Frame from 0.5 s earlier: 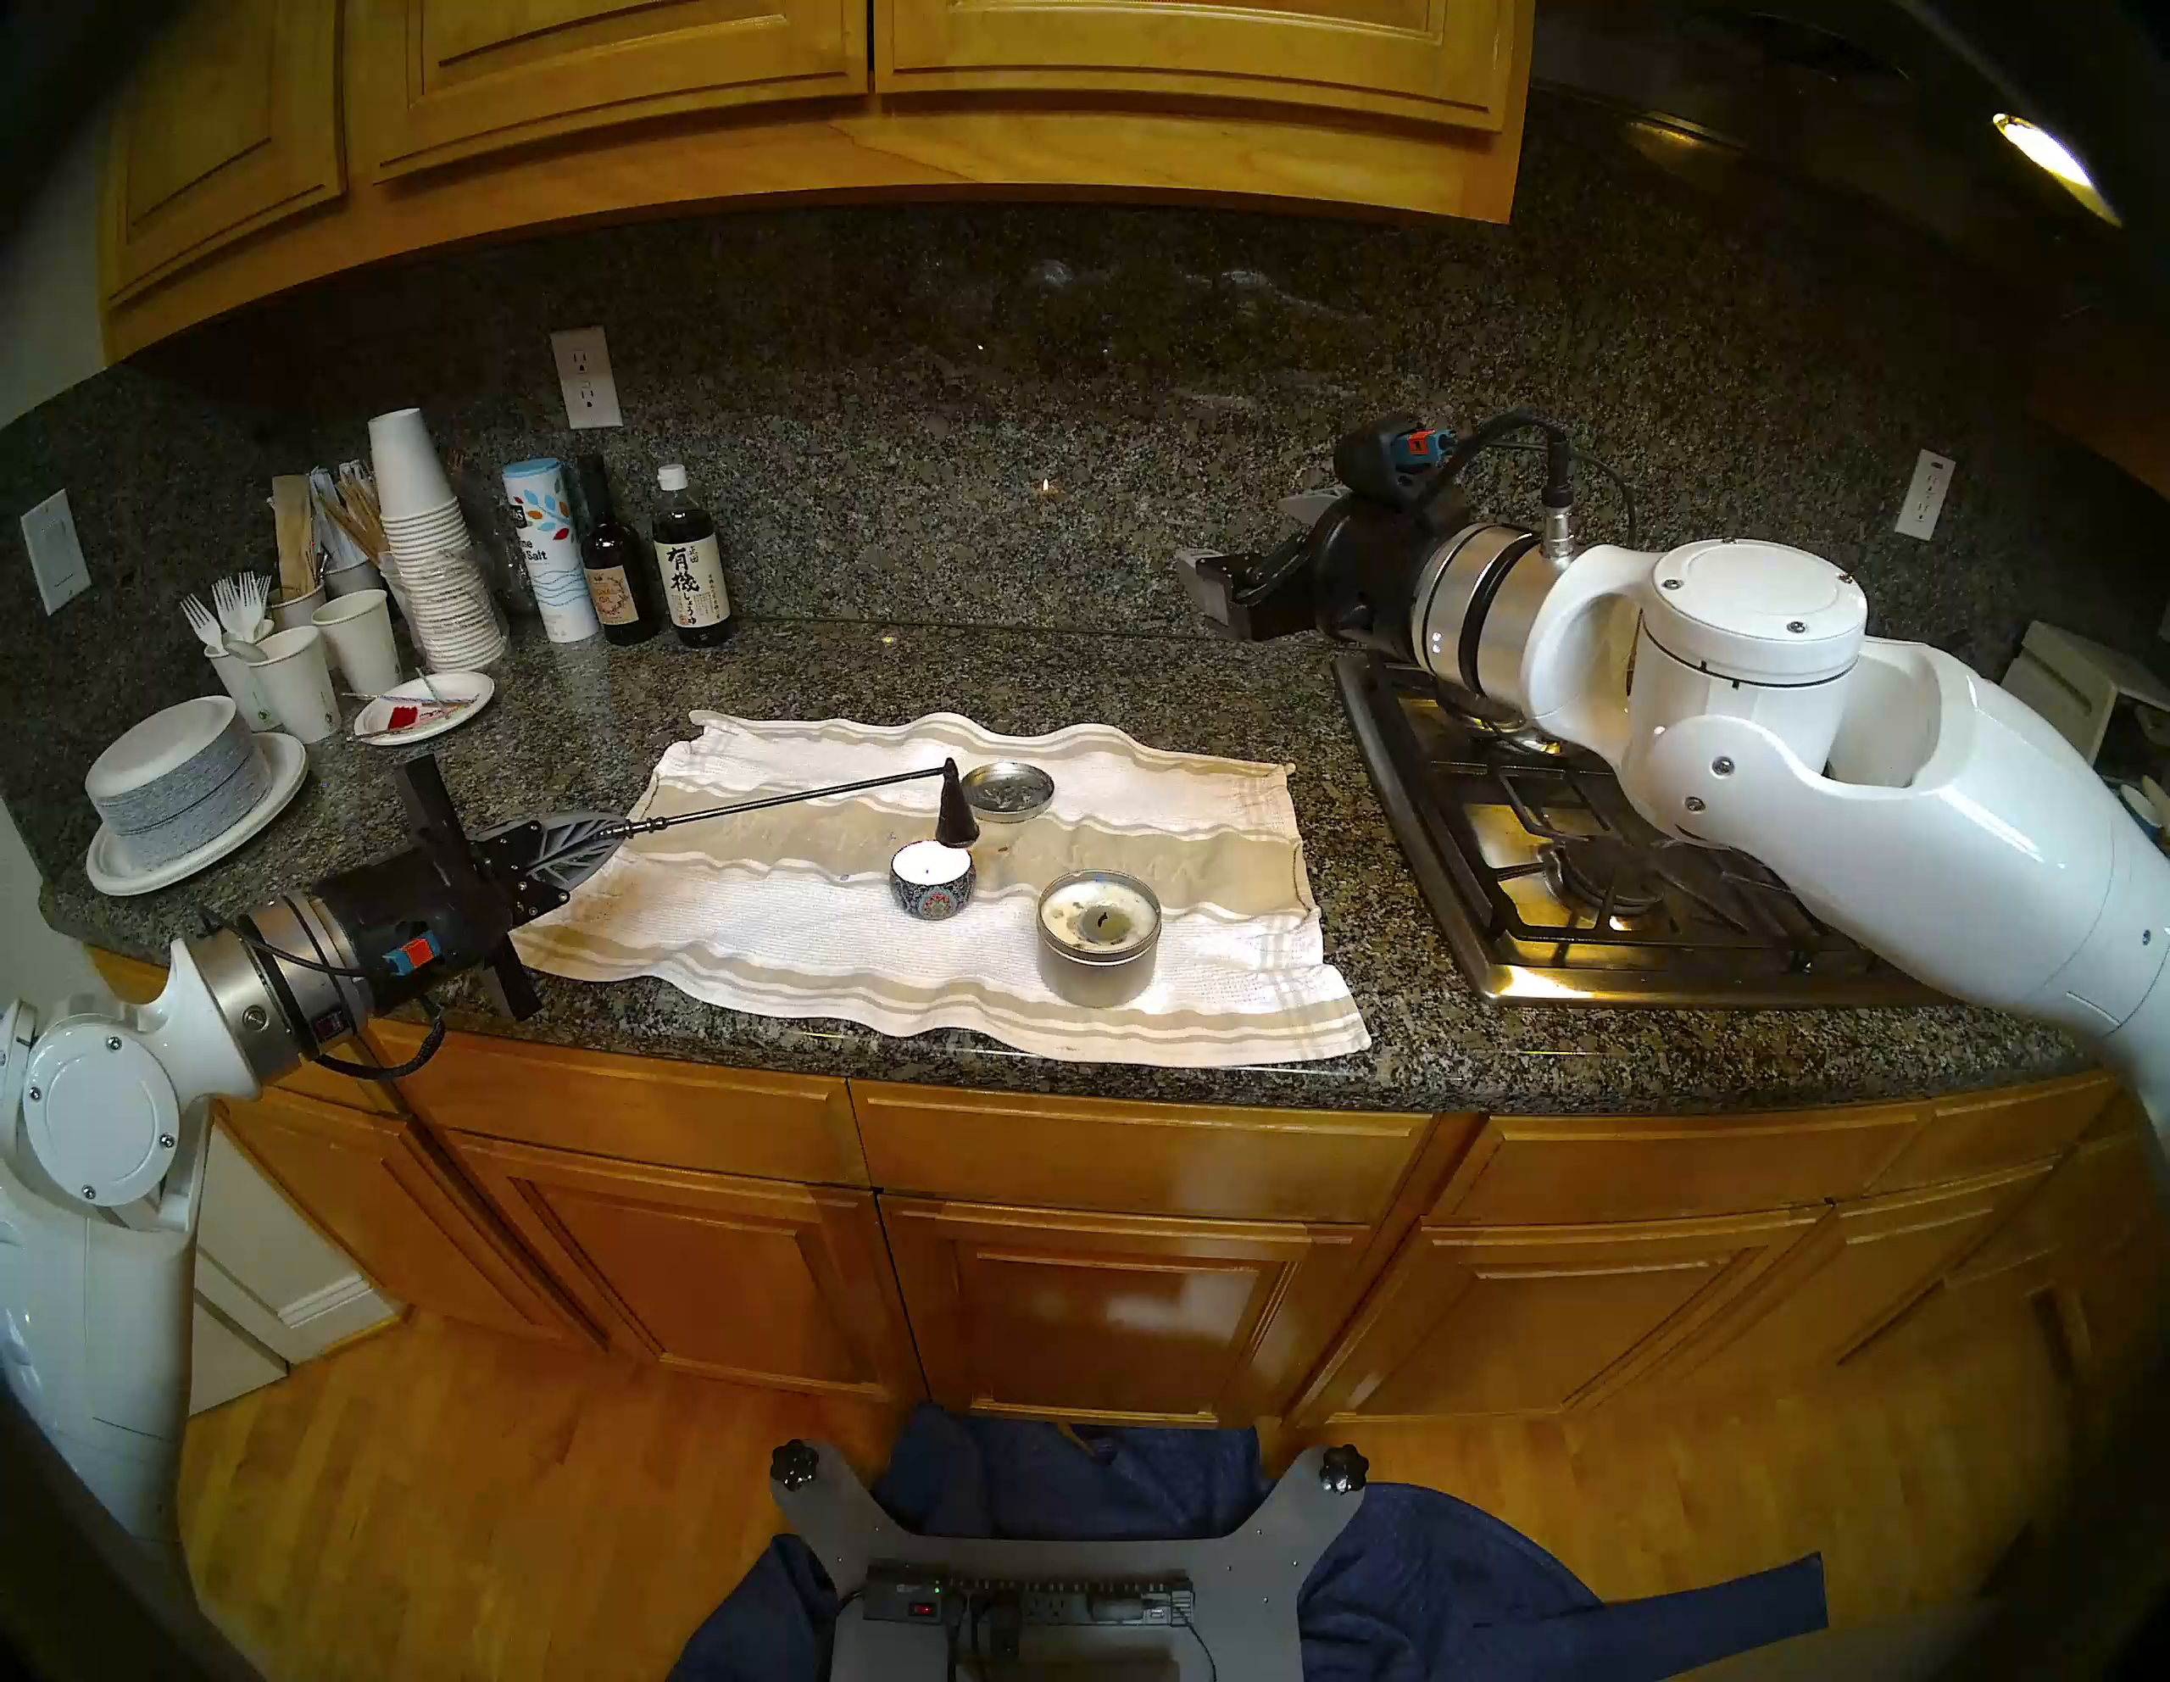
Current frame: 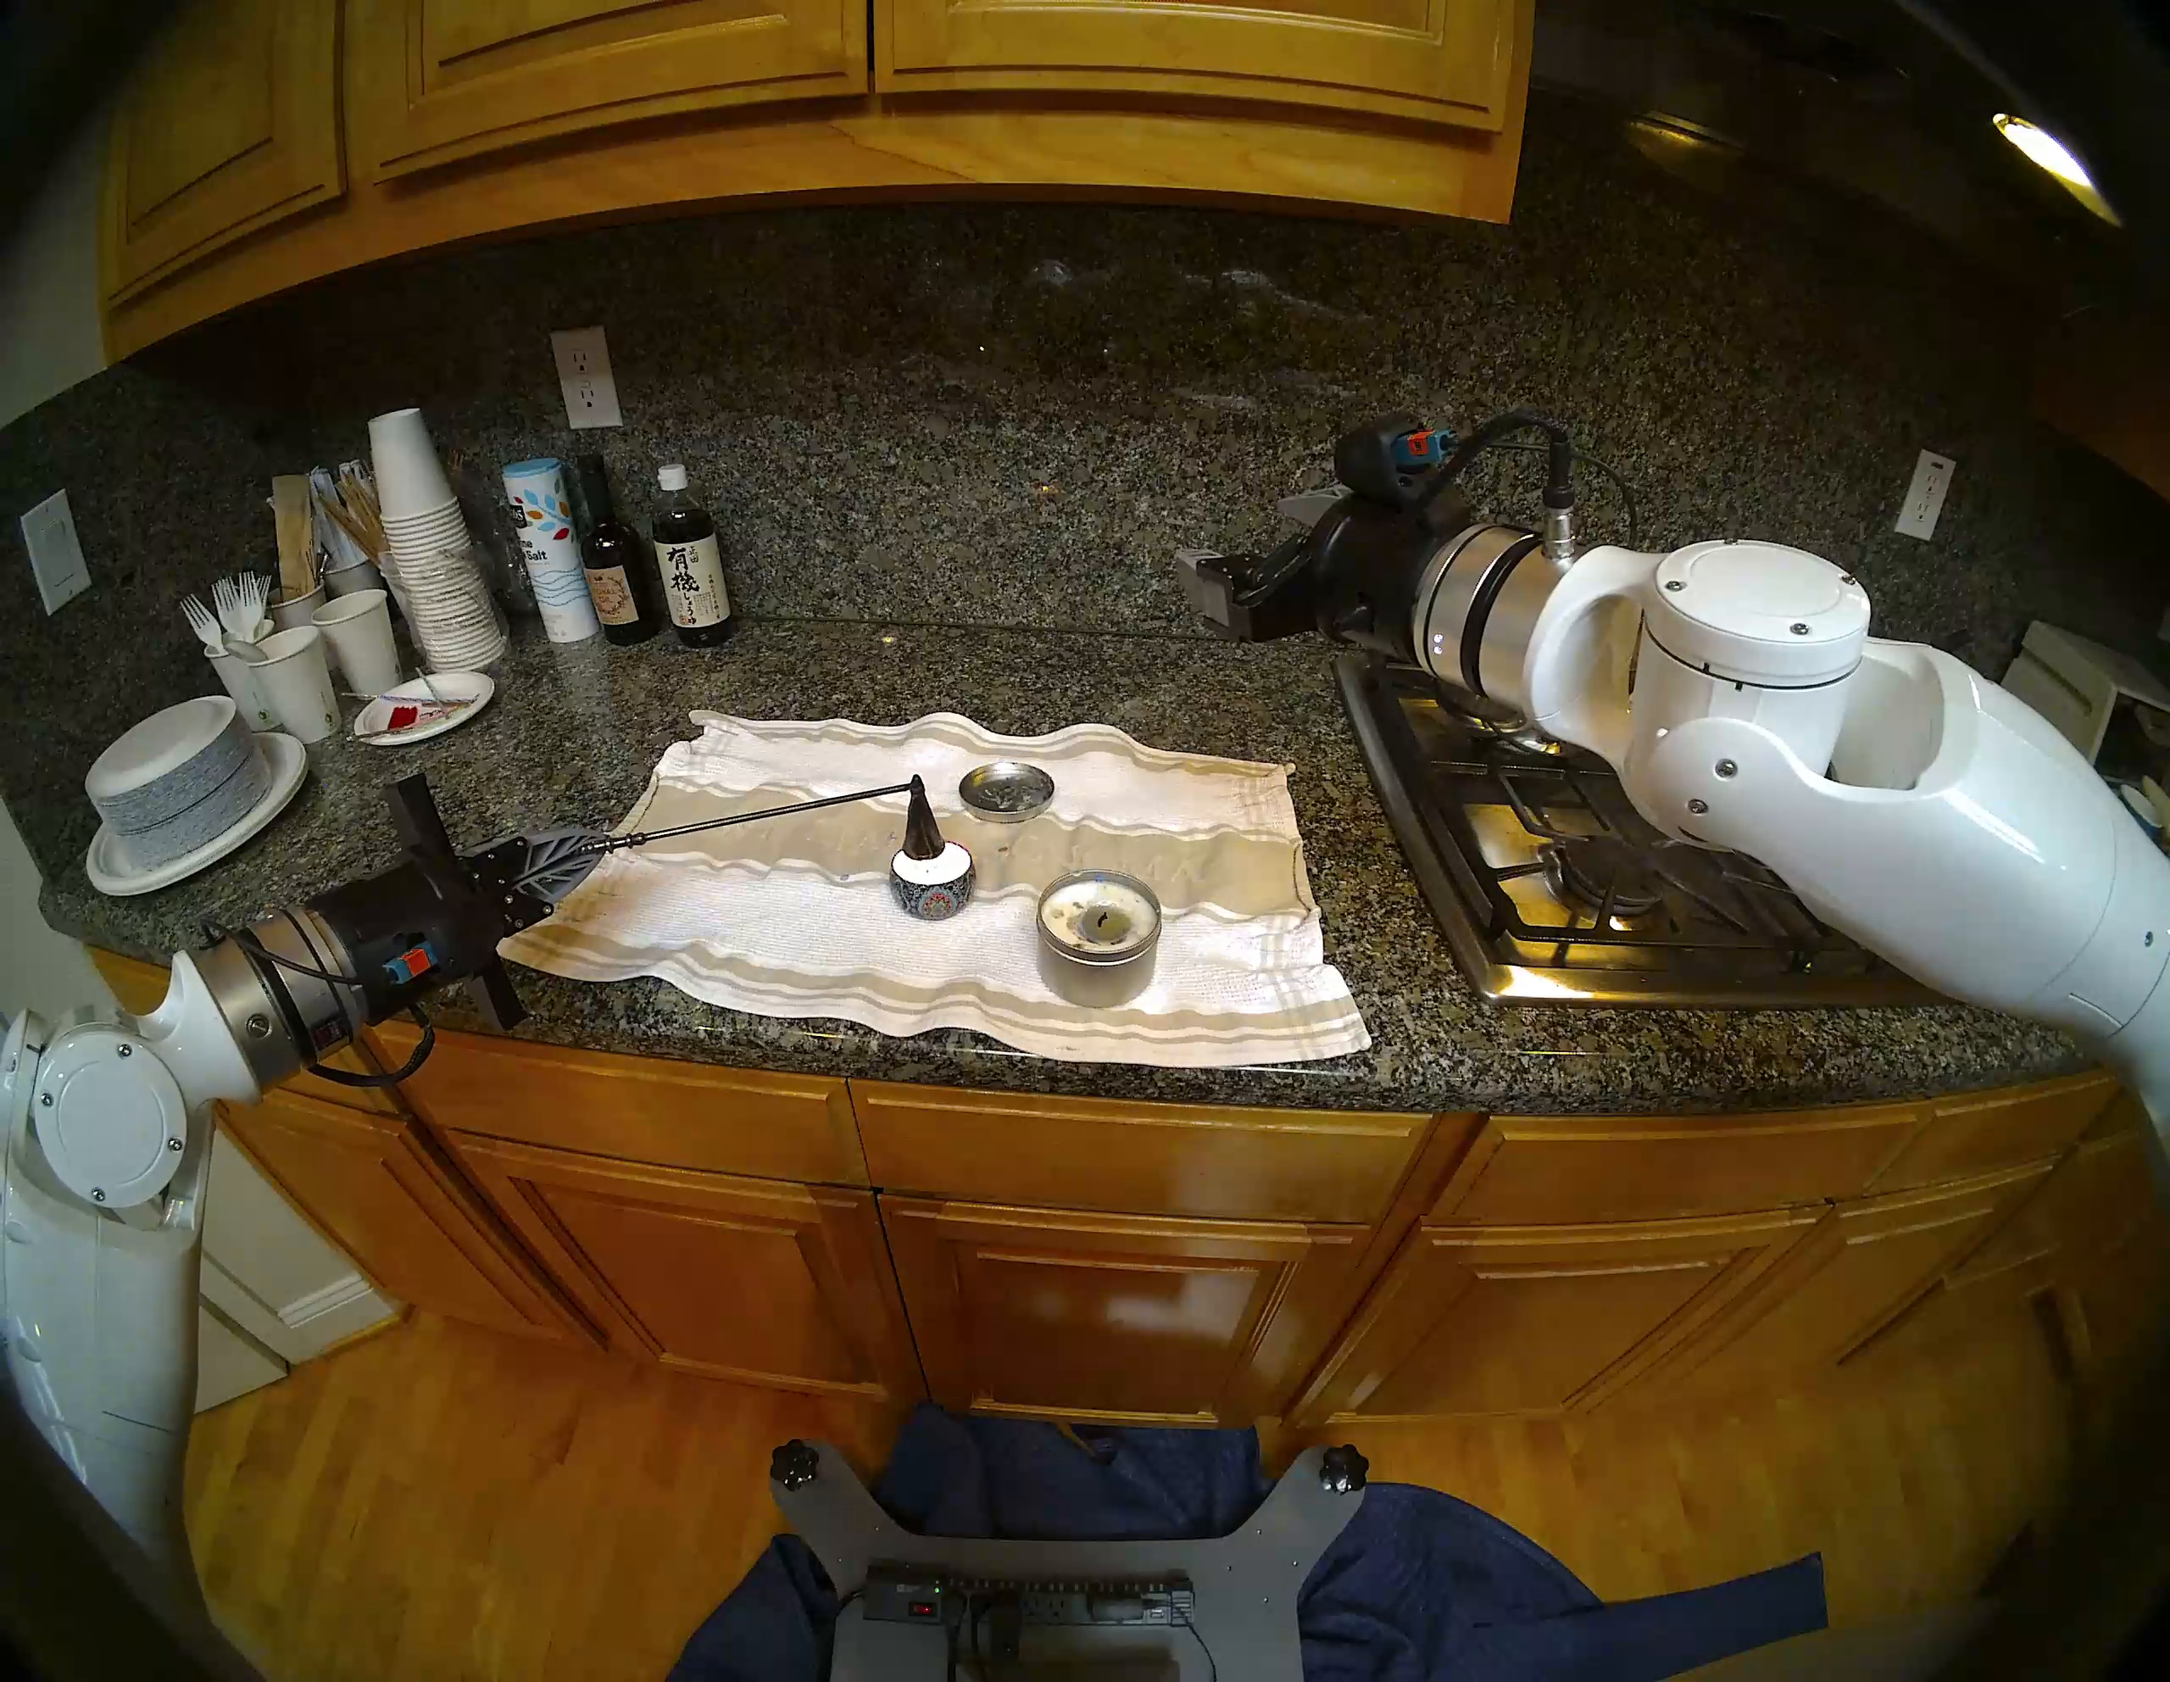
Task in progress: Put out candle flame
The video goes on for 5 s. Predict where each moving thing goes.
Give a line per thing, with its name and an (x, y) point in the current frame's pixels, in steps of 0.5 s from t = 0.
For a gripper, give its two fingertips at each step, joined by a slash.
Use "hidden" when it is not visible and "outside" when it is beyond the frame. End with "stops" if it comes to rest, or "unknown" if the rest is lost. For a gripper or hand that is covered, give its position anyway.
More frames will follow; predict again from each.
black long-handled candle snuffer: (766, 814) (770, 825) (775, 836) (776, 841) (777, 839) (779, 831) (785, 802) (793, 760) (809, 760) (824, 760) (841, 753)
robot's left gripper: (551, 857)/(553, 862) (566, 869)/(568, 874) (568, 876)/(569, 881) (569, 880)/(571, 885) (573, 882)/(575, 887) (575, 875)/(577, 879) (567, 838)/(569, 842) (597, 801)/(598, 805) (636, 799)/(637, 803) (667, 787)/(669, 792) (698, 773)/(699, 777)

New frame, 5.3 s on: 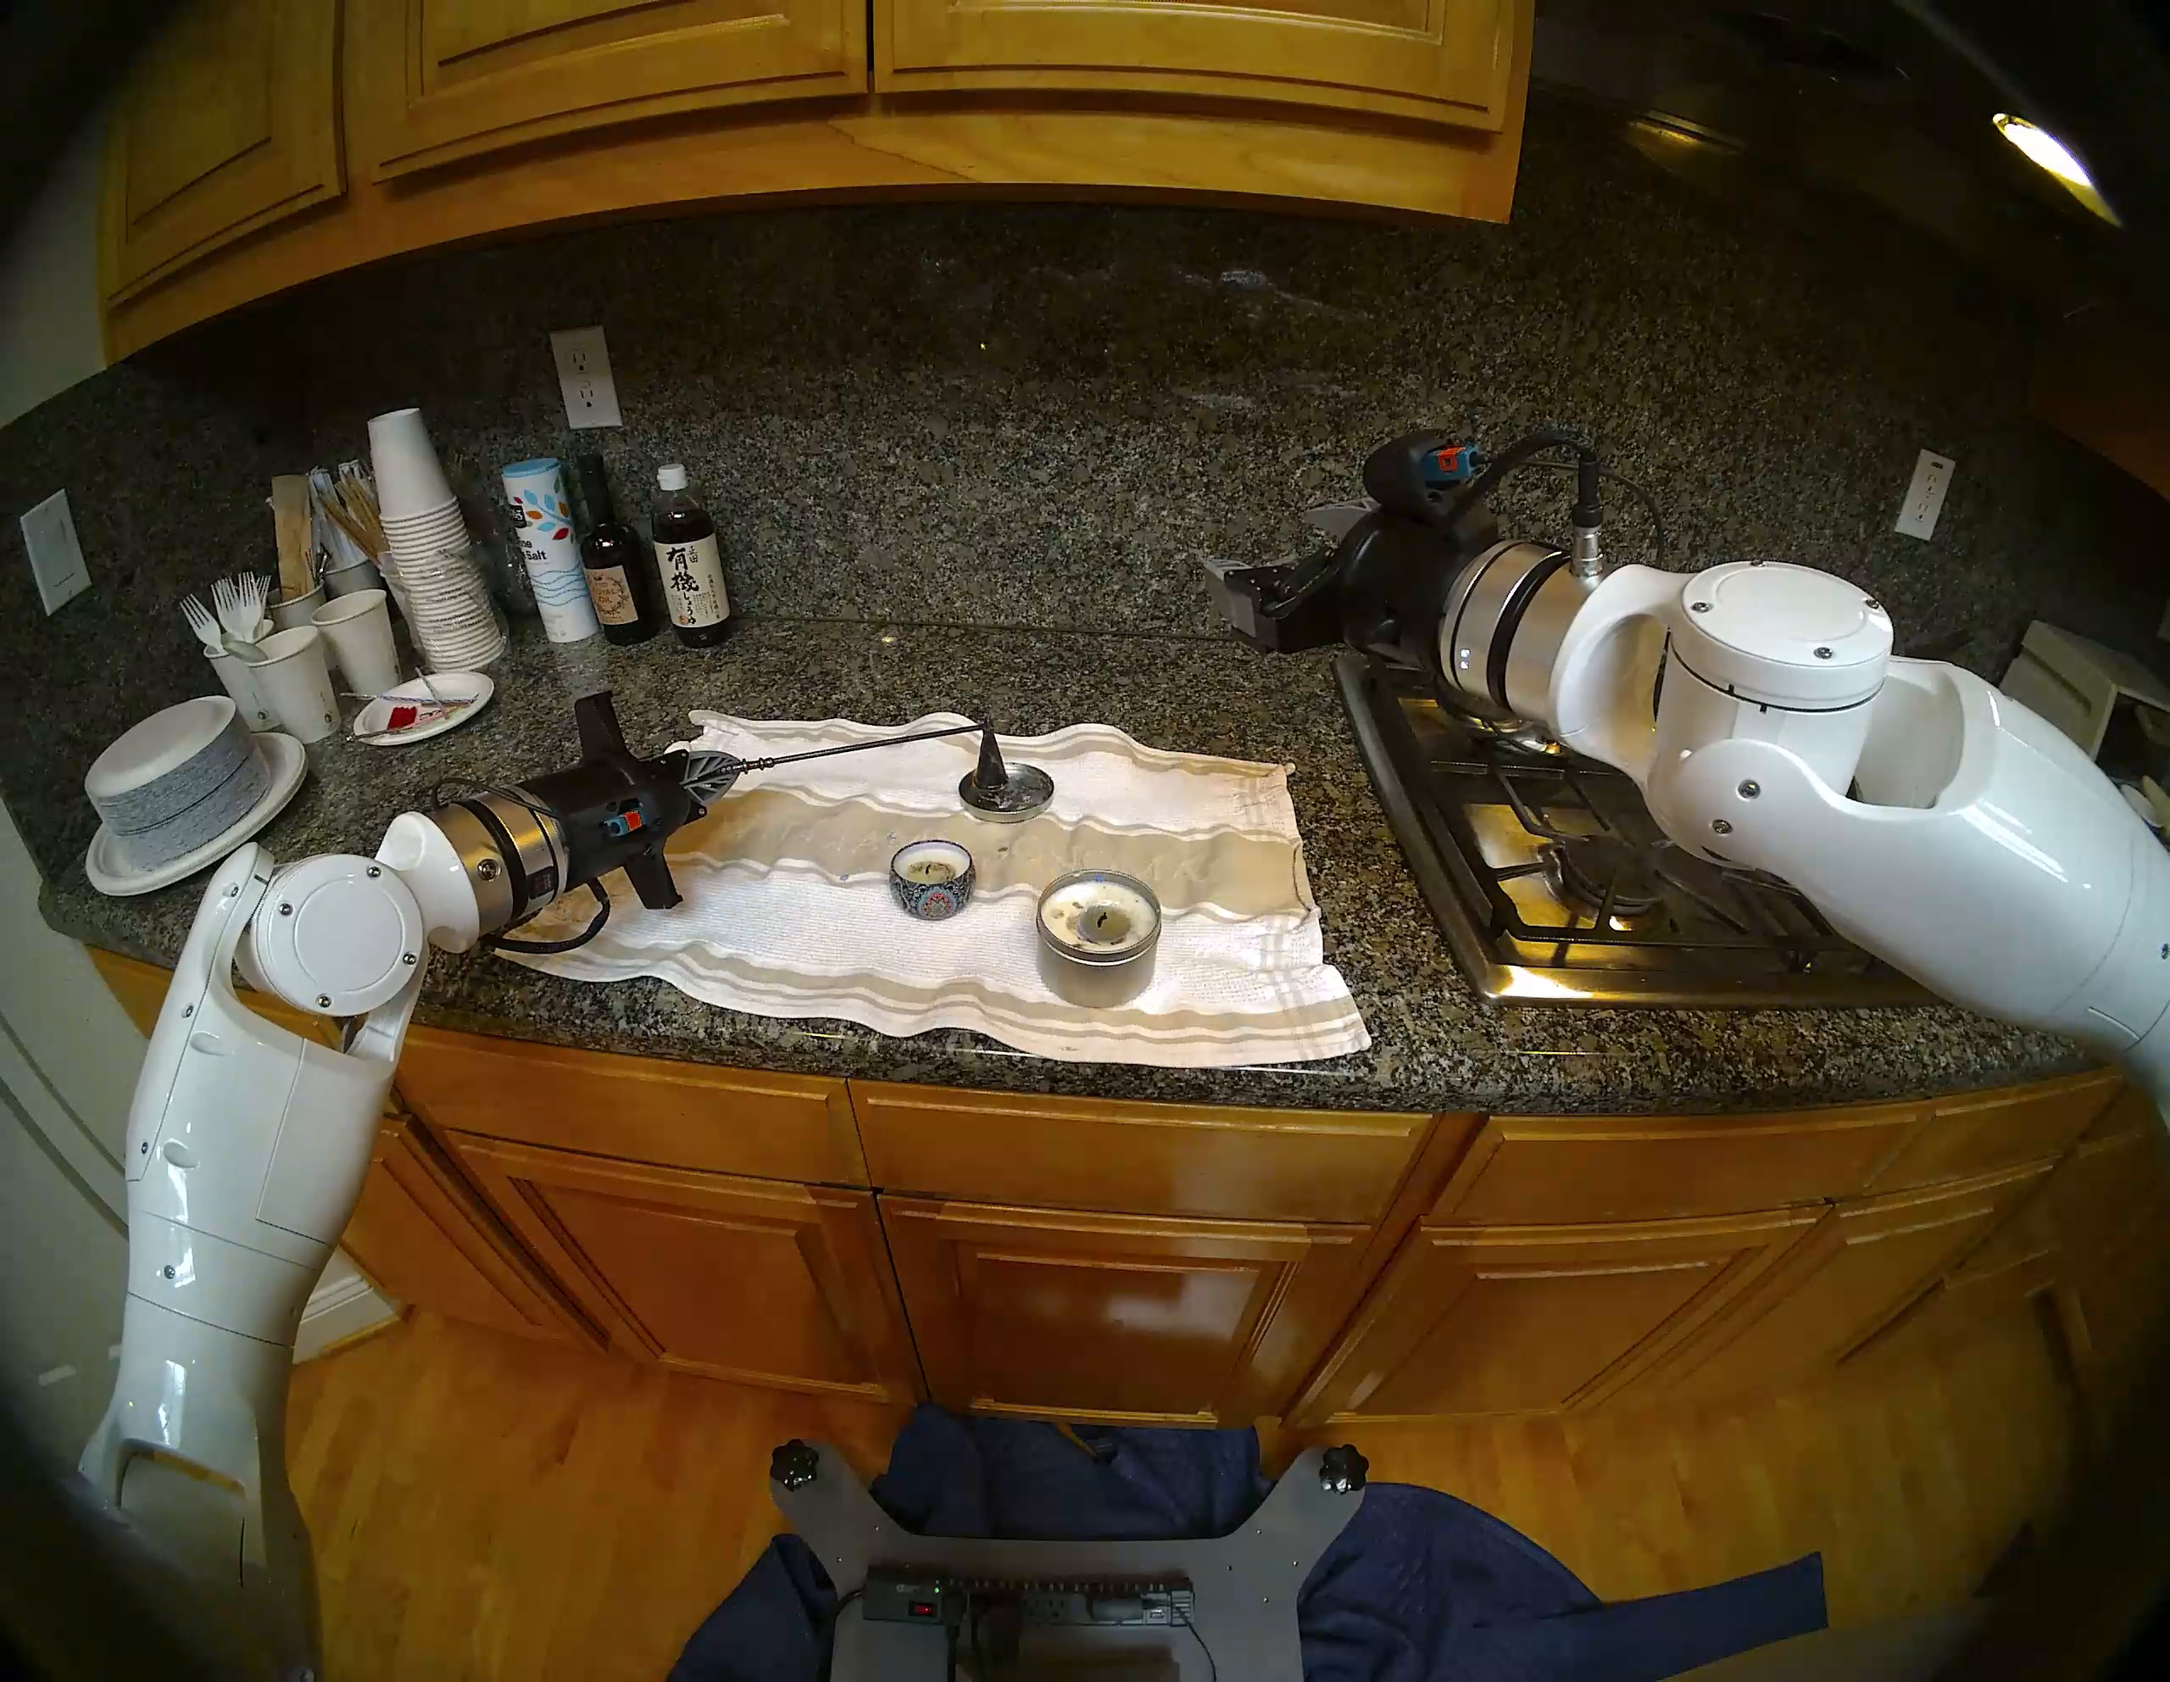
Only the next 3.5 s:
black long-handled candle snuffer: (851, 749) (855, 756) (859, 762) (861, 771) (859, 781) stops
robot's left gripper: (699, 772)/(700, 776) (707, 779)/(709, 783) (713, 787)/(716, 804) (717, 776)/(722, 806) (714, 773)/(720, 826) (714, 690)/(726, 738) (670, 590)/(706, 643) (655, 576)/(722, 646)

